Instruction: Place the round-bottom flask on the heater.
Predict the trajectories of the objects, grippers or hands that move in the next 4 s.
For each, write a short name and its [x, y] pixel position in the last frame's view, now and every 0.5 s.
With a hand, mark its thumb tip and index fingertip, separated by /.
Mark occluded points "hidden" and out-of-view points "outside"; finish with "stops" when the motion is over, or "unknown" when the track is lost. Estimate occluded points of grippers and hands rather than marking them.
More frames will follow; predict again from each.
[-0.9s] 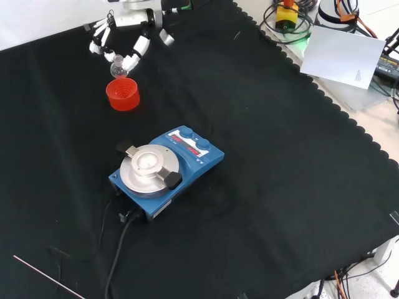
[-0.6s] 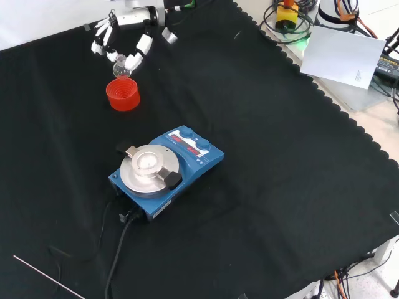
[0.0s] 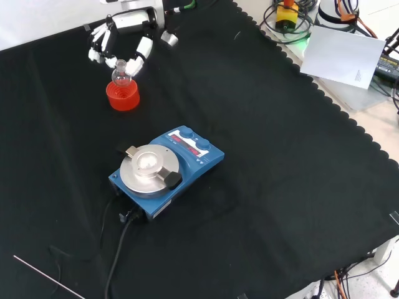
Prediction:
clear round-bottom flask: [122, 74] [128, 93] [135, 110] [138, 122] [144, 136] [148, 147] [148, 154] [147, 156] [147, 157]
white five-fingered robot hand: [129, 71]/[114, 65] [137, 88]/[120, 82] [145, 104]/[127, 100] [148, 116]/[130, 113] [154, 129]/[136, 127] [157, 139]/[139, 139] [157, 146]/[139, 145] [156, 148]/[138, 148] [155, 149]/[137, 149]

